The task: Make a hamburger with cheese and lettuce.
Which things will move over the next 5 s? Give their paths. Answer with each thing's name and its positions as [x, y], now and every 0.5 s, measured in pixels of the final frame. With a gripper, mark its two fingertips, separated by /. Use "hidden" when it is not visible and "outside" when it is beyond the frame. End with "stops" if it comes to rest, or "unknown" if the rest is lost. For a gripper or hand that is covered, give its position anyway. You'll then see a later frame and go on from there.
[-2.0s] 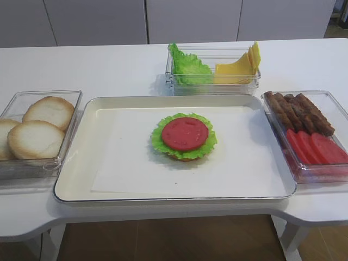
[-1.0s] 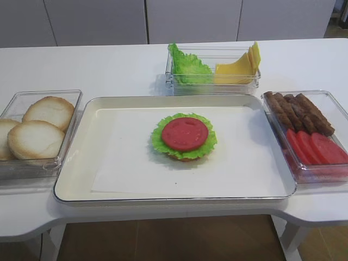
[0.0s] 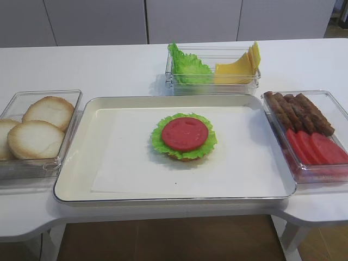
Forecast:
robot's right gripper: outside outside outside outside outside [276, 60]/[301, 54] [260, 87]/[284, 82] [263, 100]/[286, 94] [261, 99]/[280, 94] [261, 103]/[277, 99] [267, 102]/[273, 100]

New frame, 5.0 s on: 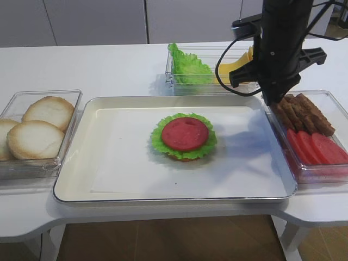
robot's right gripper: [267, 102]/[273, 100] [268, 101]/[273, 100] [273, 97]/[273, 97] [263, 100]/[283, 94] [260, 101]/[278, 93] [262, 107]/[275, 101] [264, 106]/[276, 101] [268, 105]/[275, 101] [269, 104]/[275, 102] [270, 99]/[275, 97] [272, 90]/[277, 88]

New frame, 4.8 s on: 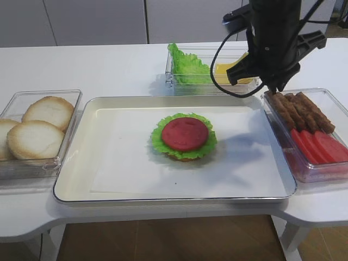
brown meat patty: [281, 113] [281, 113] [281, 113] [282, 113] [281, 111] [284, 102] [288, 88] [276, 81] [244, 84] [220, 87] [200, 94]
robot's right gripper: [272, 91]/[276, 89] [258, 99]/[276, 92] [264, 102]/[277, 95] [269, 103]/[276, 99] [269, 102]/[275, 99] [269, 90]/[276, 87] [278, 68]/[285, 66] [271, 57]/[279, 54] [228, 66]/[235, 62] [202, 64]/[209, 60] [184, 76]/[191, 73]

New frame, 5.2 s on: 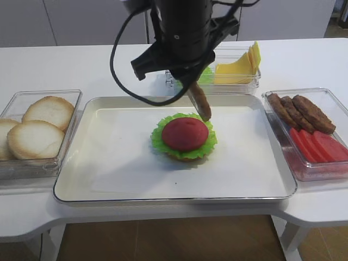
brown meat patty: [198, 99] [203, 106] [202, 111] [202, 113] [202, 114] [200, 115] [196, 119] [183, 133] stops
robot's right gripper: [184, 81]/[190, 78] [188, 91]/[194, 87] [188, 94]/[194, 90] [188, 98]/[194, 95] [187, 100]/[193, 96] [183, 102]/[193, 97] [176, 108]/[194, 99] [171, 113]/[191, 103] [180, 110]/[199, 100] [244, 63]/[265, 59] [321, 24]/[344, 23]

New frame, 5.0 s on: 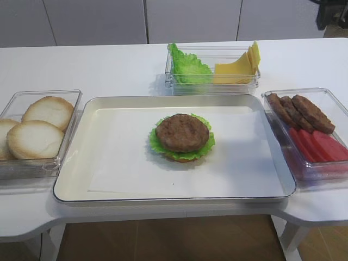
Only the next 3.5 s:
robot's right gripper: [321, 24]/[344, 23] outside outside outside stops

